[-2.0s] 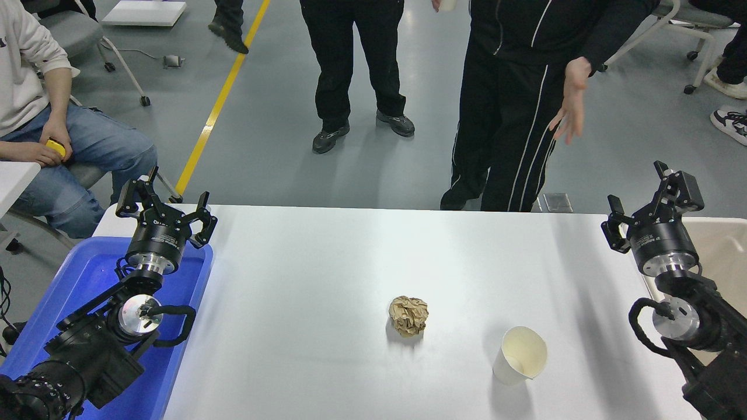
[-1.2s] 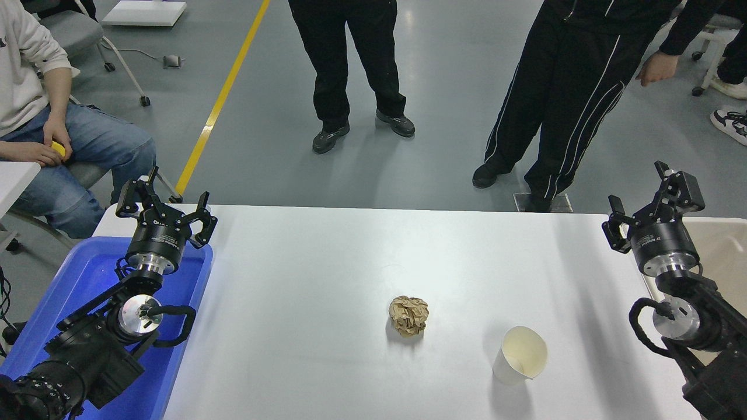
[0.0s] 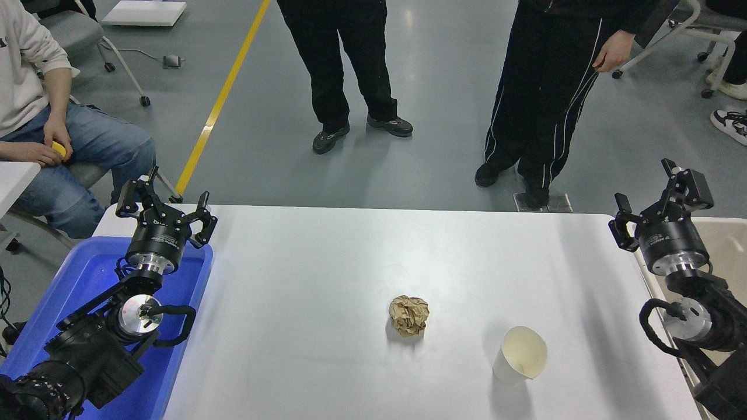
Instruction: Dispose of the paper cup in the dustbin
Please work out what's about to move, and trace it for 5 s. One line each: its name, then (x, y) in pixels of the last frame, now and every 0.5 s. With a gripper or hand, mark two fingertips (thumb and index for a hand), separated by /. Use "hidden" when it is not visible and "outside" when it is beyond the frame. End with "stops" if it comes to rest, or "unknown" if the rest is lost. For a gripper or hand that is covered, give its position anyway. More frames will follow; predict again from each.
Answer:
white paper cup: (519, 356) (519, 356) (519, 356) (519, 356) (519, 356) (519, 356) (522, 356) (533, 355) (534, 343) (521, 305) (503, 250)
robot's right gripper: (670, 158)/(625, 189) (646, 127)/(617, 167) (577, 156)/(599, 181) (526, 255)/(560, 247) (519, 313)/(549, 292) (523, 337)/(553, 316) (523, 353)/(549, 337) (538, 356)/(538, 356) (539, 357)/(539, 357) (522, 313)/(522, 313) (503, 258)/(503, 258)

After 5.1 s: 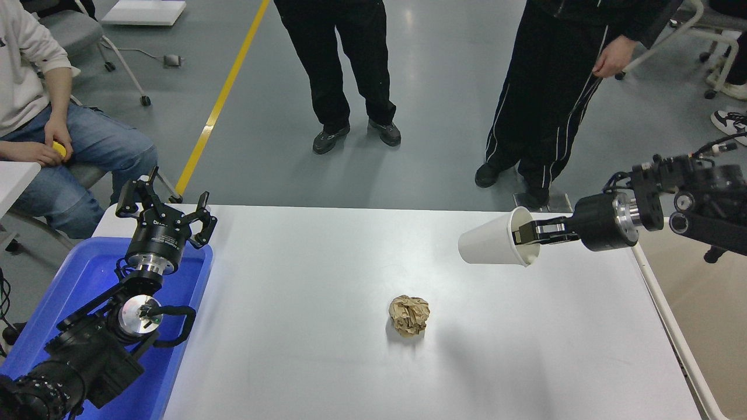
white paper cup: (500, 239) (525, 205) (618, 182) hidden hidden hidden (743, 316) (730, 321) hidden hidden hidden
yellow tape measure: (55, 149) (55, 149) (55, 149) (55, 149) (55, 149) (55, 149) (55, 149) (55, 149) (55, 149) (50, 139) (45, 110)
seated person's left hand: (56, 150)/(62, 160) (56, 150)/(62, 160) (56, 150)/(62, 160) (56, 150)/(62, 160) (56, 150)/(62, 160) (56, 150)/(62, 160) (56, 150)/(62, 160) (56, 150)/(62, 160) (56, 150)/(62, 160) (49, 139)/(55, 148) (37, 119)/(44, 128)
seated person's right hand: (47, 145)/(65, 159) (47, 145)/(65, 159) (47, 145)/(65, 159) (47, 145)/(65, 159) (47, 145)/(65, 159) (47, 145)/(65, 159) (47, 145)/(65, 159) (47, 145)/(65, 159) (47, 145)/(65, 159) (43, 134)/(59, 148) (41, 105)/(53, 118)
robot's right gripper: (501, 245)/(501, 245) (505, 215)/(505, 215) (593, 183)/(593, 183) (744, 185)/(744, 185) outside outside outside (746, 326)/(746, 326) (742, 293)/outside outside outside

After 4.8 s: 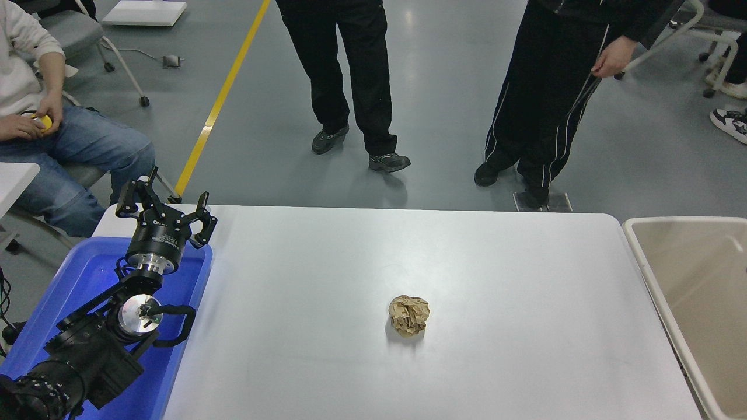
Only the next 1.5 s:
yellow tape measure: (43, 123) (47, 88) (35, 85) (20, 87)
seated person's right hand: (36, 117)/(49, 132) (48, 84)/(60, 94) (35, 81)/(48, 89) (21, 83)/(35, 91)
standing person's right hand: (591, 70)/(596, 76) (591, 70)/(596, 76) (596, 68)/(602, 74) (636, 17)/(642, 21)
robot's right gripper: outside (729, 78)/(702, 129) (689, 94)/(652, 136) (659, 148)/(621, 183)

